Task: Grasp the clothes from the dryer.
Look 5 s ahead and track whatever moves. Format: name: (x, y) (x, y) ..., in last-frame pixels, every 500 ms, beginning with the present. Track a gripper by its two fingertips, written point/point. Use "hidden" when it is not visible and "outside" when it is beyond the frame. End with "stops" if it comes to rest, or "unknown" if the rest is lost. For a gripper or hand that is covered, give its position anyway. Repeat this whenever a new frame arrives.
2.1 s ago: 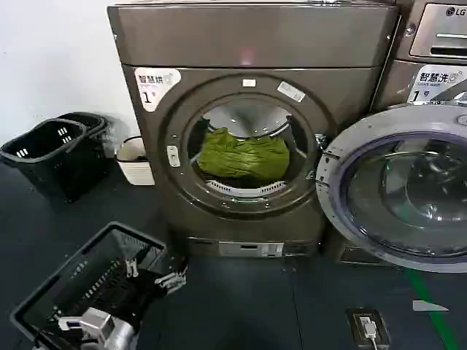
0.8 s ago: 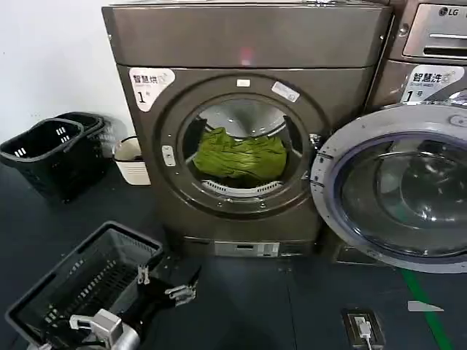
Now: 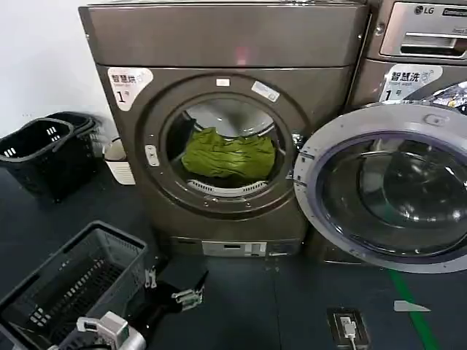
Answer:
green garment: (228, 155) (222, 155) (214, 155) (210, 155) (209, 155) (208, 158) (207, 161) (206, 165) (204, 170) (203, 174) (202, 182)
black two-finger gripper: (170, 257)/(208, 271) (174, 258)/(211, 272) (176, 258)/(212, 274) (176, 258)/(212, 274) (174, 256)/(210, 272) (171, 252)/(207, 268) (165, 249)/(203, 263) (160, 248)/(198, 260) (155, 247)/(193, 258) (150, 246)/(189, 257) (149, 245)/(188, 255)

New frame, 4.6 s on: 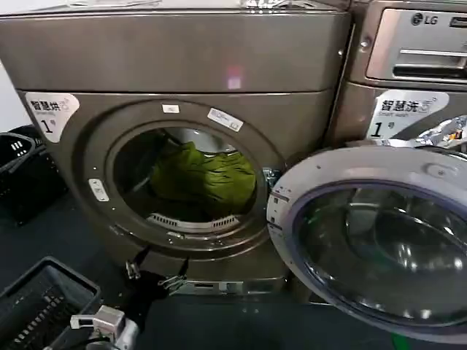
green garment: (203, 176) (201, 184) (201, 191) (199, 200) (194, 211) (190, 224) (189, 233) stops
black two-finger gripper: (150, 246)/(189, 256) (148, 245)/(187, 255) (148, 244)/(187, 254) (149, 244)/(187, 254) (148, 244)/(187, 254) (147, 244)/(186, 253) (149, 223)/(185, 234) (164, 198)/(194, 210) (175, 197)/(205, 207) (176, 206)/(205, 216) (168, 216)/(198, 223)

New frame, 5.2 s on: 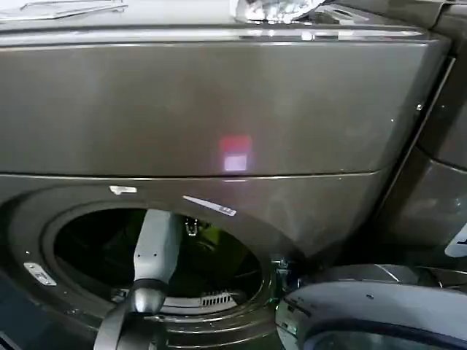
green garment: (189, 233) (189, 233) (190, 234) (191, 235) (192, 235) (193, 235) (192, 232) (191, 229) (191, 227) (196, 236) (193, 249)
black two-finger gripper: (163, 219)/(193, 225) (158, 215)/(188, 220) (161, 217)/(191, 222) (166, 218)/(193, 223) (176, 219)/(193, 222) (186, 219)/(193, 222) (187, 214)/(193, 216) (188, 209)/(194, 211) (189, 205)/(195, 208) (190, 205)/(196, 208) (182, 213)/(188, 215)

